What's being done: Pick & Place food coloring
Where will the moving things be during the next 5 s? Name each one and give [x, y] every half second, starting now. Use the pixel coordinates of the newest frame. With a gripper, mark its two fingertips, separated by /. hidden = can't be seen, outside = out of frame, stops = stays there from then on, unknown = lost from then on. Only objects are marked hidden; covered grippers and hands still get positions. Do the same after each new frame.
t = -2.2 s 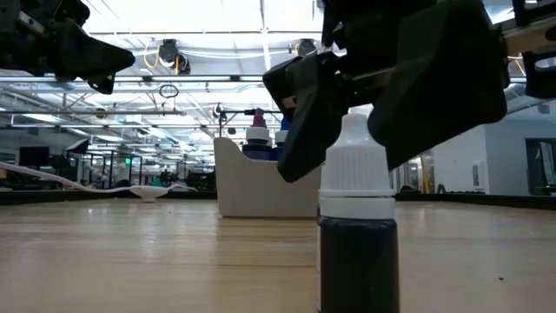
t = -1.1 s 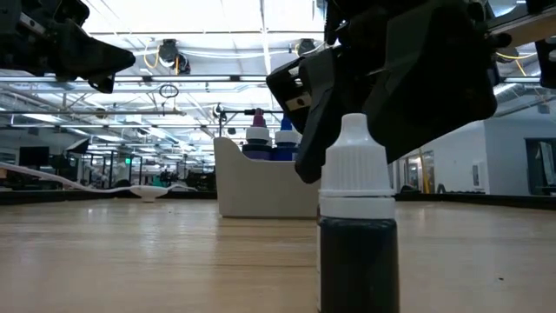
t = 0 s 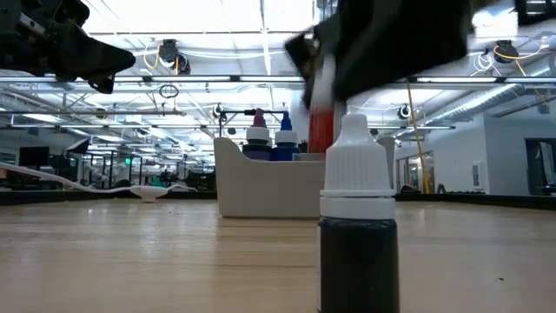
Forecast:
red food coloring bottle: [323, 109] hidden [435, 26] [456, 63] [446, 69] [407, 82] [348, 105] [341, 127] hidden hidden hidden
robot's right gripper: [334, 92]/[320, 97] outside [430, 7]/[423, 13] [455, 41]/[450, 46] [447, 49]/[442, 53] [421, 52]/[418, 56] [344, 83]/[343, 85] [345, 117]/[344, 118] [354, 125]/[353, 126] [358, 143]/[357, 143] [355, 141]/[354, 142]

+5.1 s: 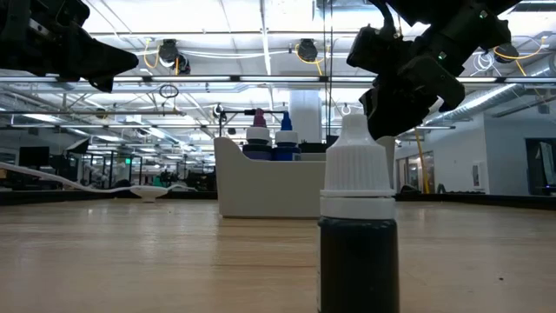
white plastic caddy: [305, 180] [313, 180] [318, 180] stops
bottle with purple tip: [257, 161] [264, 160] [269, 160] stops
robot's left gripper: [140, 61]/[137, 59] [140, 61]/[137, 59] [140, 61]/[137, 59] [140, 61]/[137, 59] [140, 61]/[137, 59] [140, 61]/[137, 59] [153, 57]/[151, 55] [249, 33]/[246, 29] [329, 90]/[279, 69] [368, 112]/[253, 36] [420, 82]/outside
robot's right gripper: [355, 142]/[353, 142] [356, 144]/[354, 144] [353, 151]/[350, 151] [358, 118]/[354, 120] [407, 25]/[406, 26] [430, 40]/[430, 40] [438, 41]/[438, 41] [438, 48]/[438, 48] stops

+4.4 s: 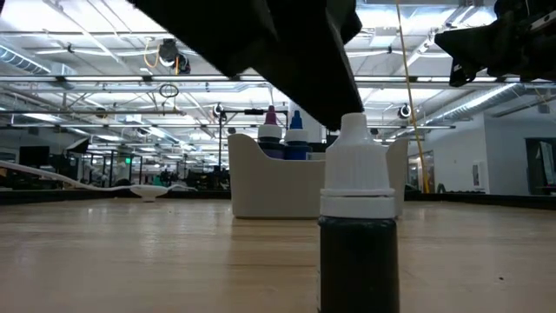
black bottle with white cap: [357, 218] [357, 218] [357, 218] [357, 218] [357, 218] [361, 218] [301, 133] [224, 27] [240, 36] [316, 78] [357, 109]
robot's left gripper: [352, 112]/[245, 49] [428, 69]/outside [428, 139]/[397, 58] [395, 200]/[345, 190] [392, 202]/[342, 193] [372, 204]/[347, 200] [297, 2]/outside outside [230, 36]/[229, 33] [330, 66]/[330, 64] [373, 123]/[374, 122]
robot's right gripper: [438, 50]/[438, 50] [438, 51]/[438, 51] [438, 54]/[437, 54] [438, 54]/[437, 54] [438, 54]/[437, 54] [438, 54]/[437, 54] [438, 55]/[438, 55] [440, 45]/[440, 45] [440, 48]/[439, 48] [440, 35]/[440, 35] [436, 36]/[436, 36]

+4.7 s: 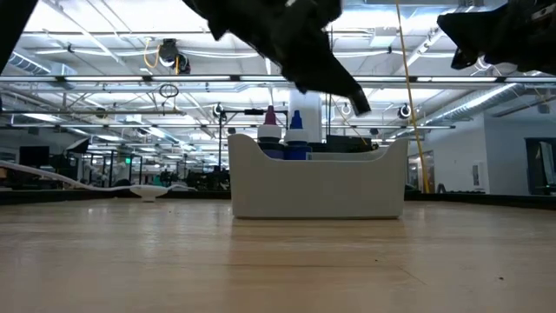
black bottle with white cap: [356, 96] [358, 118] [361, 139] [366, 149] [371, 150] hidden hidden hidden hidden hidden hidden
bottle with purple tip: [269, 160] [269, 160] [269, 160] [269, 160] [264, 160] [256, 159] [255, 159] [255, 159] [255, 159] [255, 159] [264, 161]
bottle with green tip: hidden hidden hidden hidden hidden [265, 164] [265, 164] [265, 164] [265, 164] [265, 164] [276, 166]
robot's left gripper: [359, 91]/[359, 89] [374, 126]/[375, 125] [369, 148]/[370, 148] [373, 149]/[373, 150] [372, 167]/[372, 169] [376, 160]/[376, 162] [382, 115]/[382, 119] [282, 20]/[282, 19] [194, 149]/[194, 149] [249, 200]/[249, 200] [265, 199]/[265, 199]
robot's right gripper: [439, 31]/[439, 32] [436, 36]/[436, 36] [436, 37]/[436, 37] [436, 37]/[436, 38] [436, 38]/[436, 38] [436, 40]/[435, 40] [436, 40]/[435, 40] [435, 56]/[434, 56] [440, 135]/[440, 135] [433, 163]/[433, 163] [427, 169]/[427, 169]

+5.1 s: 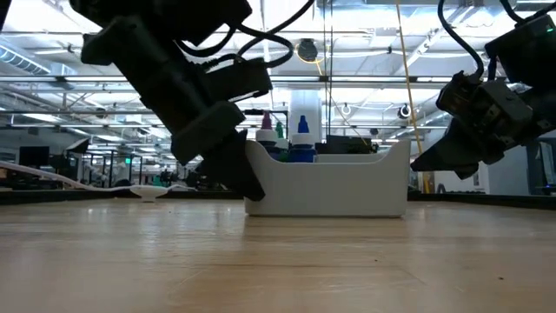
white plastic caddy: [326, 181] [323, 182] [320, 182] [316, 183] [312, 183] [308, 183] stops
bottle with blue tip: [302, 164] [301, 165] [299, 166] [297, 167] [294, 167] [291, 168] stops
robot's left gripper: [267, 199]/[267, 199] [280, 196]/[280, 196] [289, 191]/[289, 191] [286, 195]/[286, 195] [236, 50]/[236, 50] [183, 53]/[183, 53] [191, 117]/[191, 117] [193, 120]/[193, 120] [192, 120]/[192, 120] [184, 83]/[184, 83] [160, 44]/[160, 44]
robot's right gripper: [426, 170]/[426, 170] [412, 178]/[412, 178] [384, 188]/[384, 188] [376, 193]/[376, 193] [384, 153]/[384, 153] [398, 120]/[398, 120] [373, 106]/[373, 106] [358, 161]/[358, 161] [358, 162]/[358, 162] [377, 96]/[377, 96] [416, 70]/[416, 70]

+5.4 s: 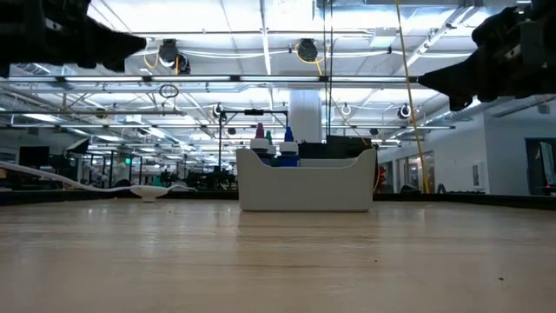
robot's left gripper: [147, 41]/[147, 41] [140, 53]/[140, 53] [149, 78]/[149, 78] [139, 73]/[139, 73] [141, 85]/[141, 85] [147, 108]/[146, 107] stops
robot's right gripper: [423, 73]/[423, 73] [421, 76]/[421, 76] [421, 92]/[421, 92] [428, 76]/[428, 76] [429, 71]/[429, 71] [429, 81]/[429, 81] stops

